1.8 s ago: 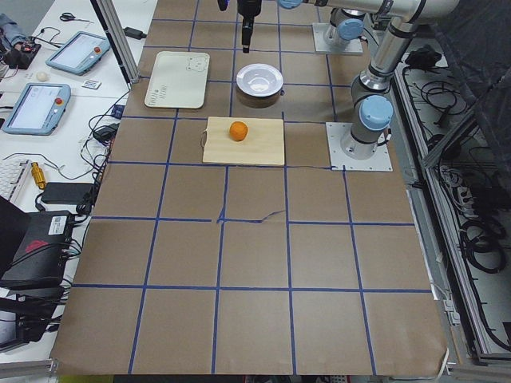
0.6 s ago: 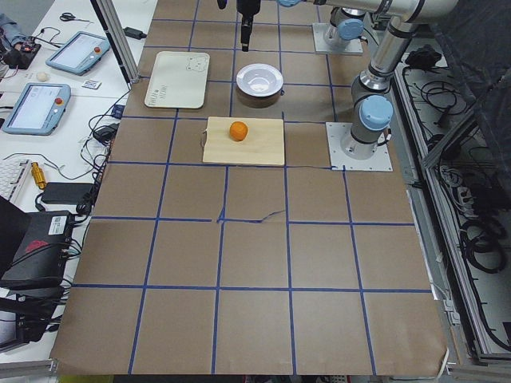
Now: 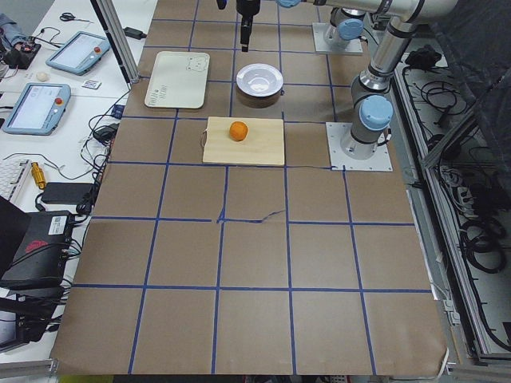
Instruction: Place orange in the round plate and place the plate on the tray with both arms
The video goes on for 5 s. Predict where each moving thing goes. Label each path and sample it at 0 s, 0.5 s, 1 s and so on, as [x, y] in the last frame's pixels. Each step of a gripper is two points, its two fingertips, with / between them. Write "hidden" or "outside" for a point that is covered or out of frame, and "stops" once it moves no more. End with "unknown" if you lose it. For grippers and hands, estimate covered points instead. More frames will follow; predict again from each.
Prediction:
orange: [238, 131] [238, 131] [238, 131] [238, 131] [238, 131] [239, 131] [239, 129] [234, 109] [246, 82] [259, 72] [266, 78]
robot's left gripper: [245, 52]/[248, 36] [244, 52]/[247, 37] [233, 72]/[236, 57] [226, 111]/[224, 97] [236, 133]/[227, 121] [242, 140]/[234, 128] [242, 138]/[235, 127] [235, 117]/[228, 106] [249, 81]/[241, 72] [269, 80]/[262, 72] [267, 82]/[260, 72]

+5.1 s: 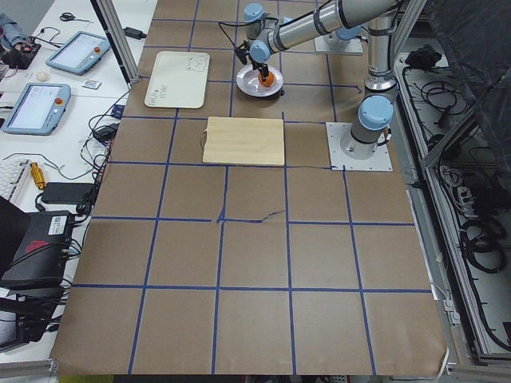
robot's left gripper: [266, 81]/[258, 70] [246, 64]/[241, 50] [236, 61]/[237, 45] [229, 59]/[232, 43] stops
robot's right gripper: outside outside [250, 16]/[251, 10] [251, 41]/[251, 38] [254, 54]/[254, 53] [258, 62]/[256, 62] [261, 68]/[259, 68] [260, 69]/[259, 69] [259, 70]/[258, 70] [258, 69]/[257, 69] [255, 66]/[255, 67]

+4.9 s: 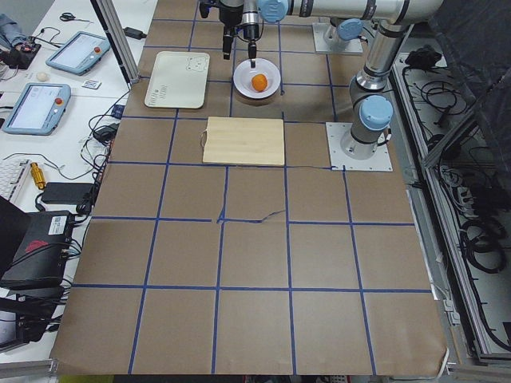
orange: [259, 82] [251, 78] [242, 72] [232, 65] [216, 64] [200, 63] [190, 65] [188, 69] [187, 72] stops
white round plate: [257, 78] [249, 72] [241, 65] [231, 58] [216, 57] [200, 57] [191, 59] [190, 63] [188, 67] stops
robot's right gripper: [256, 67]/[256, 67] [249, 59]/[249, 59] [246, 55]/[246, 56] [234, 44]/[234, 45] [212, 39]/[213, 40] [202, 43]/[203, 44] [196, 48]/[196, 49] [193, 53]/[193, 54] [193, 56]/[193, 56] [192, 54]/[193, 57] [188, 43]/[190, 48]

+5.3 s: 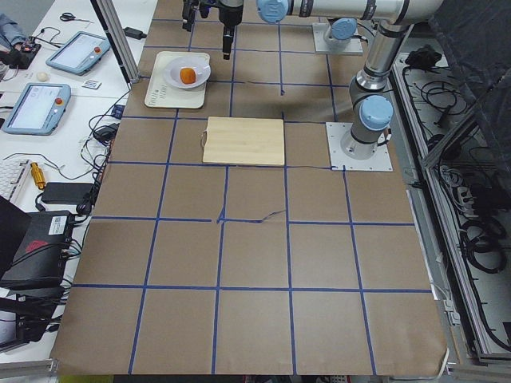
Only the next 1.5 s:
robot's right gripper: [189, 29]/[193, 32] [211, 12]/[215, 8] [237, 2]/outside outside

